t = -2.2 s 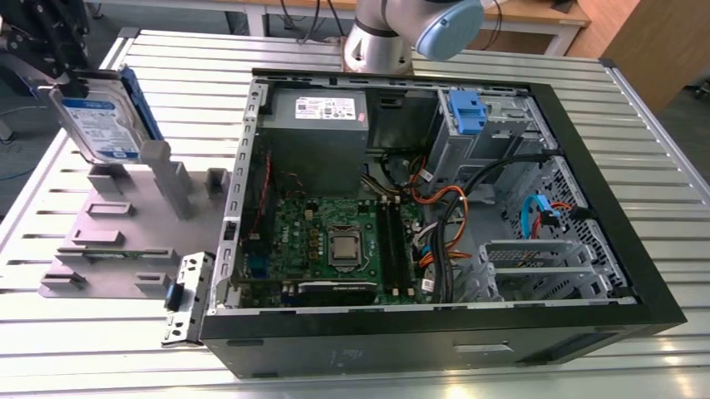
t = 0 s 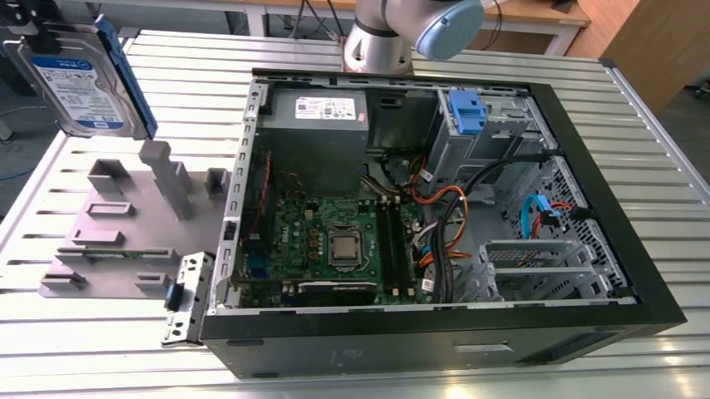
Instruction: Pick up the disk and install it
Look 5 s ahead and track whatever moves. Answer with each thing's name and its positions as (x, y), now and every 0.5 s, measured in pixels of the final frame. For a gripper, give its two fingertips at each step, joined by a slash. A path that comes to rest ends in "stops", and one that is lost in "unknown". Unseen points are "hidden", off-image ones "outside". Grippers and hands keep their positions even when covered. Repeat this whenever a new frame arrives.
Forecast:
hard disk in blue caddy: (84, 81) (84, 81) (84, 81) (84, 80) (83, 79) (81, 77) (80, 75) (79, 73) stops
black robot gripper: (43, 52)/(50, 39) (43, 52)/(50, 39) (43, 52)/(50, 39) (43, 51)/(50, 38) (42, 50)/(49, 36) (40, 46)/(47, 33) (39, 44)/(45, 30) (37, 42)/(44, 28) (36, 40)/(43, 26) stops

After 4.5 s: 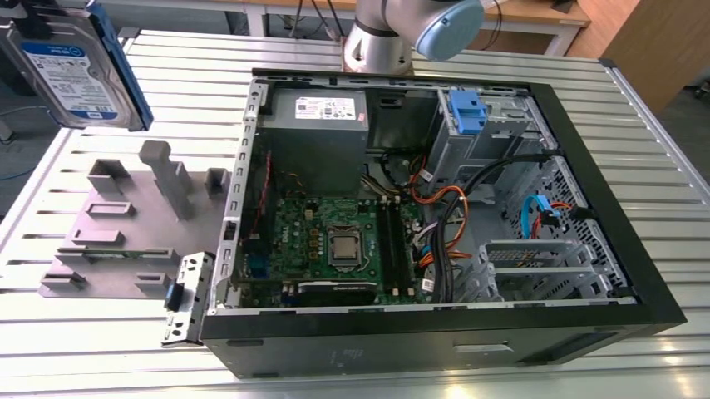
hard disk in blue caddy: (77, 70) (76, 69) (75, 68) (75, 68) (74, 66) (72, 62) (68, 56) (64, 50) (61, 43) (57, 37) (54, 31)
black robot gripper: (34, 38)/(41, 24) (34, 36)/(40, 23) (33, 35)/(40, 22) (32, 34)/(39, 21) (31, 32)/(38, 19) (28, 28)/(34, 14) (23, 20)/(30, 7) (20, 16)/(27, 3) outside outside outside

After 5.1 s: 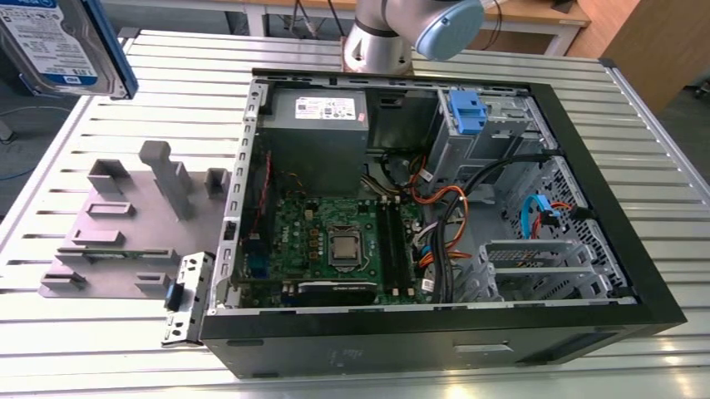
hard disk in blue caddy: (53, 30) (55, 30) (56, 30) (57, 30) (62, 30) (68, 30) (74, 30) (79, 31) stops

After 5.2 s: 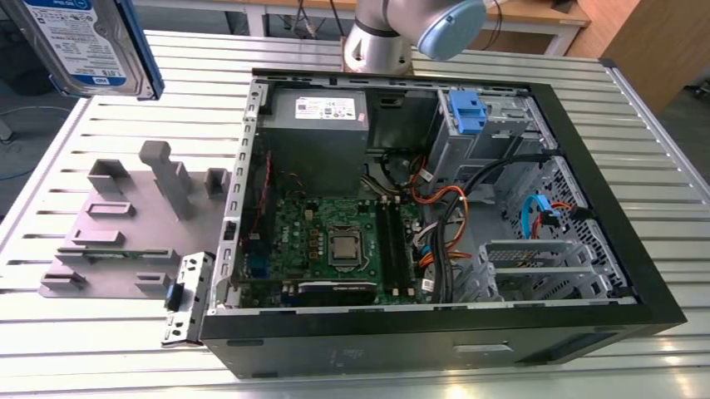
hard disk in blue caddy: (82, 31) (82, 31) (84, 31) (86, 31) (89, 31) (91, 31) (94, 31) (97, 31) (100, 32) (105, 32) (108, 32)

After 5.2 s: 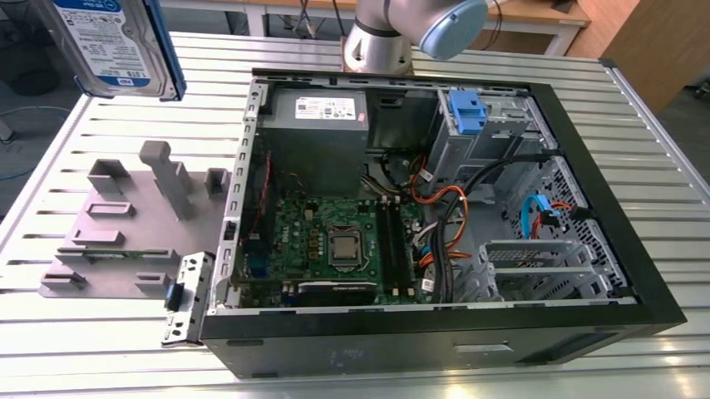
hard disk in blue caddy: (109, 32) (114, 32) (121, 32) (128, 32) (135, 33) (146, 34) (157, 35) (167, 35) stops

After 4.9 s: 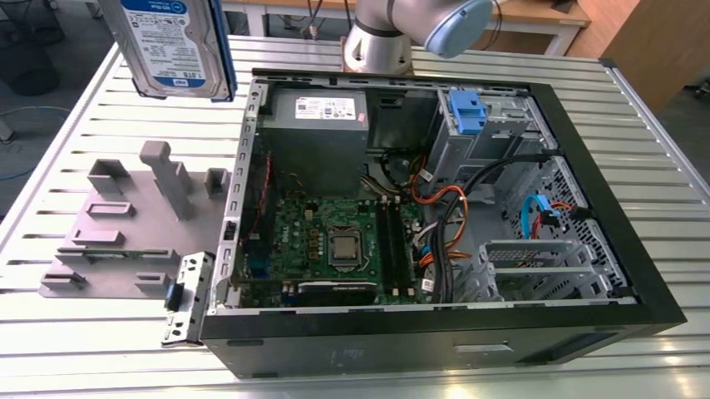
hard disk in blue caddy: (167, 33) (173, 33) (178, 33) (183, 34) (190, 34) (197, 34) (205, 34) (213, 35) (223, 35) (238, 36) (251, 38)

